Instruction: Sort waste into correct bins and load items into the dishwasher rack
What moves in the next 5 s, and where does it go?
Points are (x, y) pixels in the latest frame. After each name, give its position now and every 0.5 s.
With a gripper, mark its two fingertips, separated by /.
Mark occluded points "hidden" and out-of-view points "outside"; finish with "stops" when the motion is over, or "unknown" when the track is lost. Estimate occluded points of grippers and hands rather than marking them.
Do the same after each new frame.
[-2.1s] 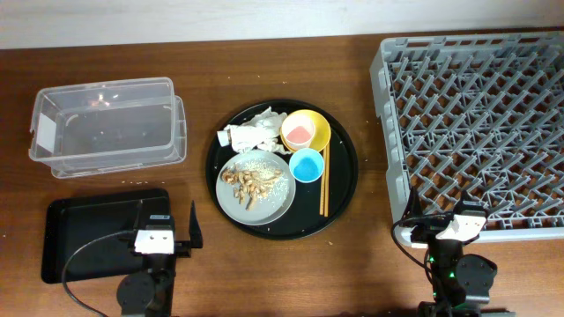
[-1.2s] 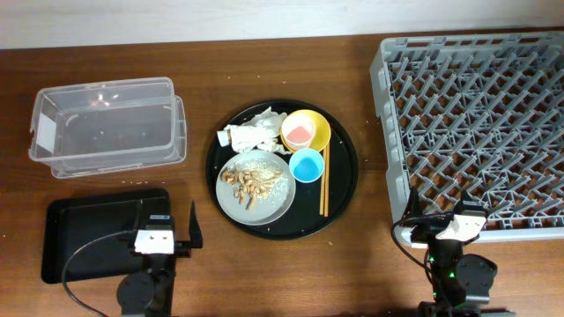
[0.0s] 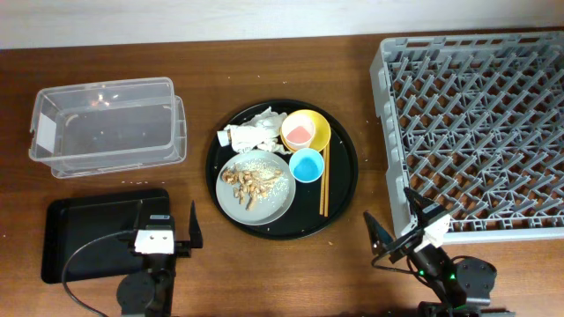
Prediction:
blue cup: (307, 166) (307, 166) (307, 166) (307, 166) (307, 166) (307, 166) (307, 166) (310, 162) (351, 138) (468, 93) (476, 103)
robot's right gripper: (366, 214)/(403, 191) (363, 217)/(398, 192) (362, 218)/(397, 193) (357, 226)/(390, 195) (368, 232)/(400, 191) (326, 100)/(372, 85) (273, 166)/(302, 157) (281, 171)/(291, 169) (342, 107)/(342, 107) (477, 91)/(477, 91) (487, 109)/(487, 109)

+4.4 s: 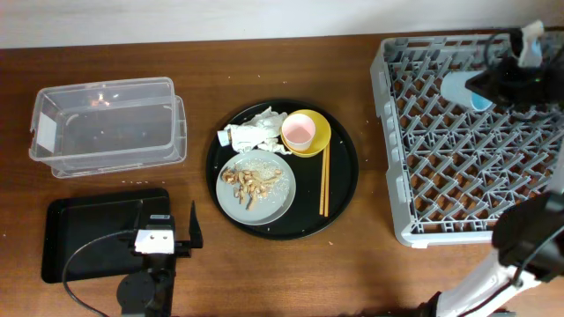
blue cup: (466, 91) (474, 101) (482, 112) (484, 121) (486, 129) (487, 138) stops
pink cup: (299, 131) (299, 131) (299, 131) (299, 131) (299, 131) (299, 131) hidden (516, 73) (533, 99) (531, 107) (548, 115)
robot's right gripper: (467, 84)/(467, 84) (492, 105)/(492, 105) (491, 123)/(491, 124) (556, 123)/(557, 125) (295, 124)/(316, 115) (273, 134)/(286, 129) (290, 98)/(290, 98) (532, 67)/(532, 67) (537, 102)/(537, 102) (545, 120)/(545, 120) (555, 97)/(562, 104)

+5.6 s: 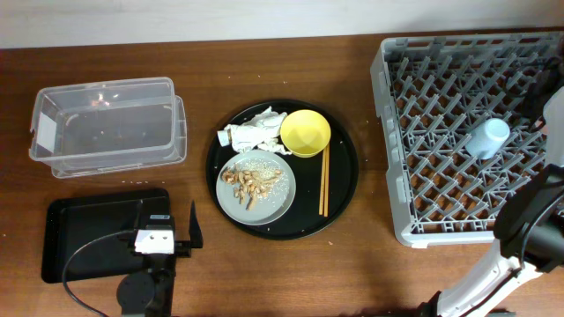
pink cup: (548, 120) hidden (557, 85) hidden (558, 92) (560, 108) (562, 123) (562, 122) (560, 108) (544, 95) (529, 107)
robot's right gripper: (542, 111)/outside (554, 119)/outside (548, 104)/(559, 108) (558, 59)/outside outside outside (562, 83)/outside (560, 90)/outside outside (530, 99)/(530, 99) (524, 107)/(524, 107)

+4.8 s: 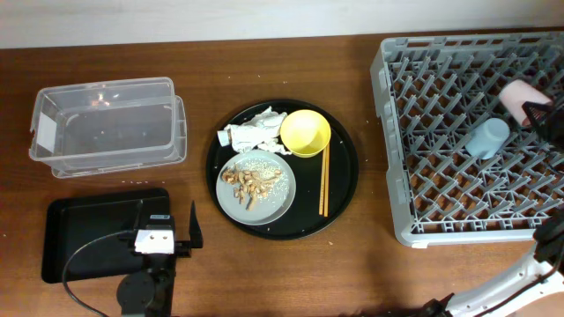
pink cup: (526, 103) (532, 113) (533, 128) (533, 137) stops
large white crumpled napkin: (256, 130) (256, 130) (256, 130) (256, 130) (256, 130) (256, 130) (256, 130) (240, 120) (182, 83) (153, 129) (153, 129)
robot's left gripper: (139, 201)/(189, 201) (139, 201)/(189, 201) (139, 200)/(189, 201) (139, 201)/(189, 201) (139, 200)/(189, 201) (176, 157)/(227, 191) (217, 85)/(256, 93) (254, 128)/(254, 128) (177, 77)/(177, 77) (65, 96)/(103, 67) (256, 127)/(273, 127)
robot's right gripper: (525, 105)/(525, 105) (534, 120)/(534, 121) outside (274, 168)/(315, 162) (298, 153)/(338, 153) (464, 104)/(499, 134) stops

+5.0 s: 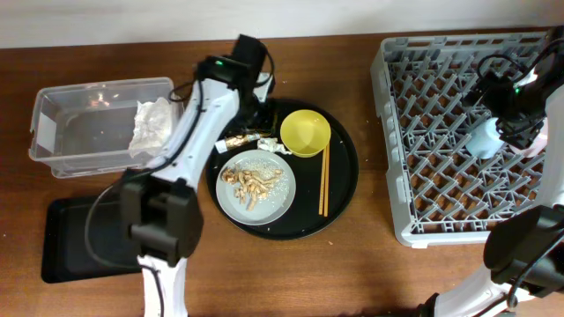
small white tissue scrap: (273, 146) (275, 147) (240, 144) (150, 139) (115, 137) (115, 137) (115, 137) (115, 137) (115, 137) hidden (115, 137)
gold wrapper: (247, 136) hidden hidden (247, 136) (247, 136) (247, 136) (247, 136) (216, 107) (110, 92) (120, 108) (124, 114)
robot's left gripper: (256, 127)/(273, 127) (265, 142)/(280, 141) (263, 118)/(263, 118) (67, 85)/(84, 73) (195, 81)/(238, 69) (232, 114)/(258, 136) (240, 128)/(258, 143) (238, 73)/(238, 73) (97, 91)/(107, 78) (127, 98)/(164, 72) (192, 100)/(242, 96)

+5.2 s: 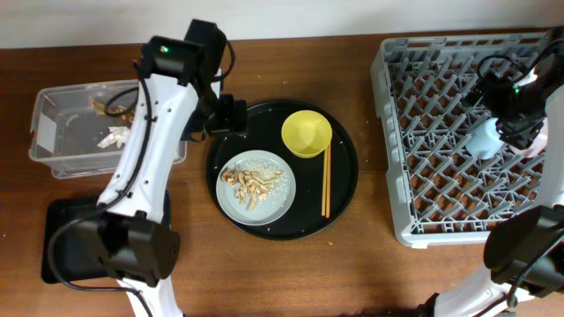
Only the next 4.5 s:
grey plate: (256, 188) (256, 188) (256, 188) (254, 189) (246, 192) (203, 189) (111, 191) (117, 205) (115, 197) (104, 187)
food scraps: (251, 184) (251, 184) (251, 184) (249, 186) (238, 190) (231, 188) hidden (110, 217) (108, 225) (111, 233)
round black tray: (282, 169) (282, 169) (282, 169) (280, 169) (272, 171) stops
yellow bowl: (307, 133) (307, 133) (307, 133) (302, 132) (289, 131) stops
robot's left gripper: (194, 134)/(241, 129) (286, 191)/(317, 198) (277, 198)/(303, 203) (287, 201)/(291, 201) (284, 196)/(284, 196) (270, 189)/(270, 189) (148, 158)/(148, 158) (134, 164)/(134, 164) (111, 159)/(111, 159) (87, 159)/(87, 159)

